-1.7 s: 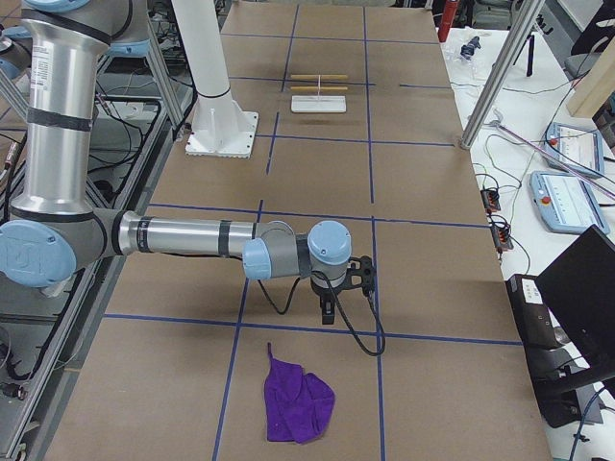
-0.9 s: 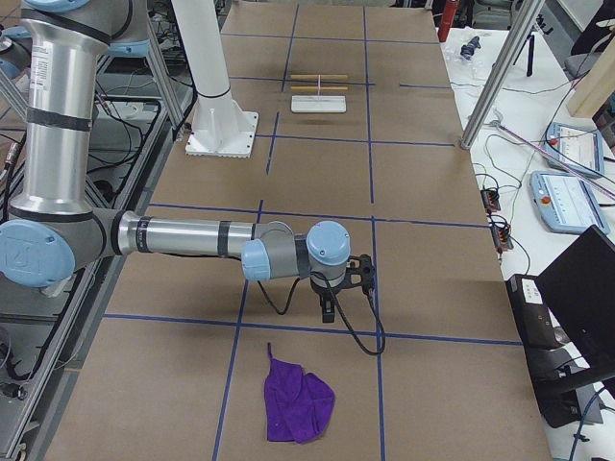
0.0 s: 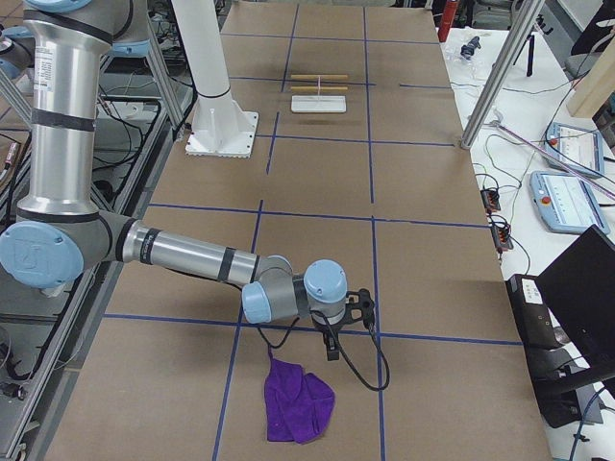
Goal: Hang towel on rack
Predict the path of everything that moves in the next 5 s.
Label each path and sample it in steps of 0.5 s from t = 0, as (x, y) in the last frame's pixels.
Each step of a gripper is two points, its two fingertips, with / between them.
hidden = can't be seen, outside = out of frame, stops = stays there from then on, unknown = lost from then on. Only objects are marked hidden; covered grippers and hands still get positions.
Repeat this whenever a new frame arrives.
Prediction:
purple towel: (297, 402) (297, 402) (297, 402) (297, 402) (297, 402) (297, 401) (301, 395) (313, 369) (331, 311) (335, 231) (340, 152)
robot's left gripper: outside outside outside outside outside outside outside outside outside (349, 12)/(347, 14) (353, 34)/(355, 33)
robot's right gripper: (327, 319)/(332, 351) (320, 341)/(323, 373) (298, 347)/(299, 374) (291, 356)/(291, 376) (291, 360)/(290, 376) (298, 360)/(298, 375) (301, 365)/(301, 365) (315, 335)/(315, 336) (334, 257)/(334, 258) (349, 164)/(349, 164) (342, 104)/(342, 104)

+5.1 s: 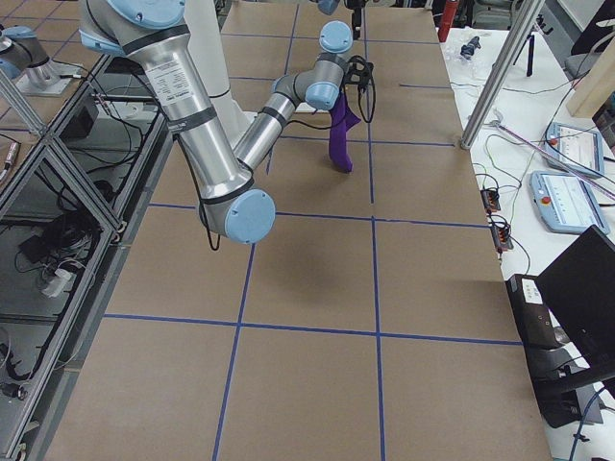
purple towel: (341, 130) (340, 121) (339, 112) (338, 105) (337, 105) (337, 105) (337, 105) (337, 106) (345, 106) stops
robot's left gripper: (355, 40)/(356, 39) (352, 61)/(359, 57) (344, 71)/(359, 65) (343, 74)/(360, 69) (340, 81)/(356, 76) (340, 84)/(352, 81) (343, 86)/(350, 83) (339, 81)/(349, 79) (336, 79)/(350, 76) (336, 79)/(351, 76) (340, 81)/(346, 79)
robot's right gripper: (338, 95)/(338, 95) (333, 82)/(332, 83) (334, 69)/(334, 70) (333, 66)/(333, 66) (332, 68)/(332, 68) (332, 68)/(332, 68) (333, 68)/(333, 68) (337, 68)/(337, 68) (343, 68)/(343, 68) (343, 64)/(343, 65) (342, 63)/(342, 63)

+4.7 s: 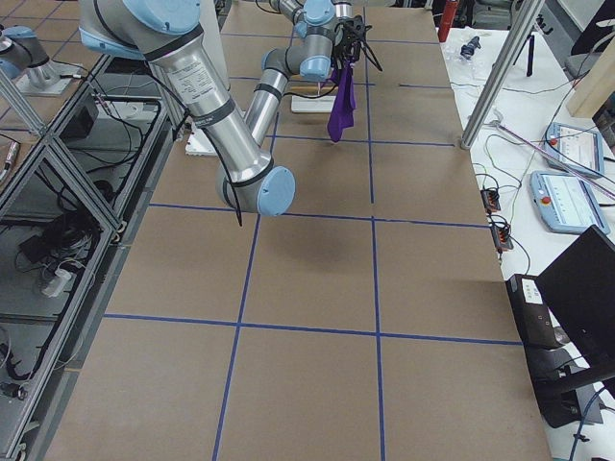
purple towel: (342, 103) (343, 102) (341, 100) (332, 95) (323, 89) hidden hidden hidden hidden (316, 91) (316, 91)
robot's left gripper: (337, 80)/(350, 77) (342, 80)/(343, 79) (343, 78)/(343, 78) (340, 72)/(340, 72) (326, 63)/(326, 62) (315, 59)/(315, 59) (319, 53)/(319, 53) (321, 56)/(321, 56) (328, 50)/(333, 48) (342, 31)/(341, 30) (352, 4)/(347, 11)
robot's right gripper: (342, 63)/(342, 63) (342, 62)/(342, 62) (342, 64)/(342, 67) (338, 63)/(341, 85) (340, 83)/(342, 107) (342, 91)/(344, 115) (342, 94)/(344, 118) (344, 95)/(346, 119) (351, 112)/(351, 137) (366, 171)/(370, 197) (373, 243)/(383, 272)

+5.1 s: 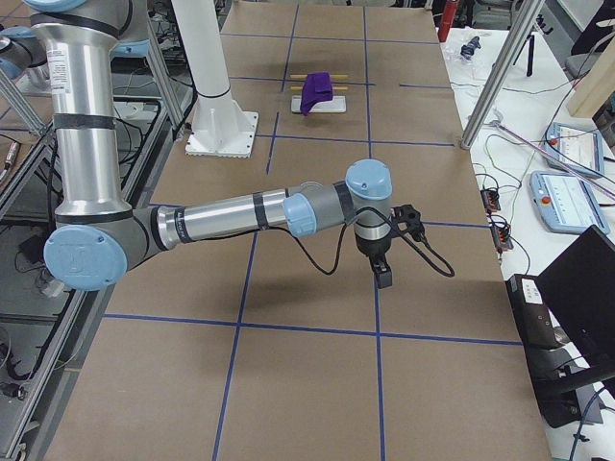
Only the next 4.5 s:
robot's left gripper: outside/(348, 4) outside outside outside outside outside stops
robot's right gripper: (370, 257)/(382, 286) (348, 287)/(358, 320) (330, 299)/(336, 334) (326, 293)/(332, 327) stops

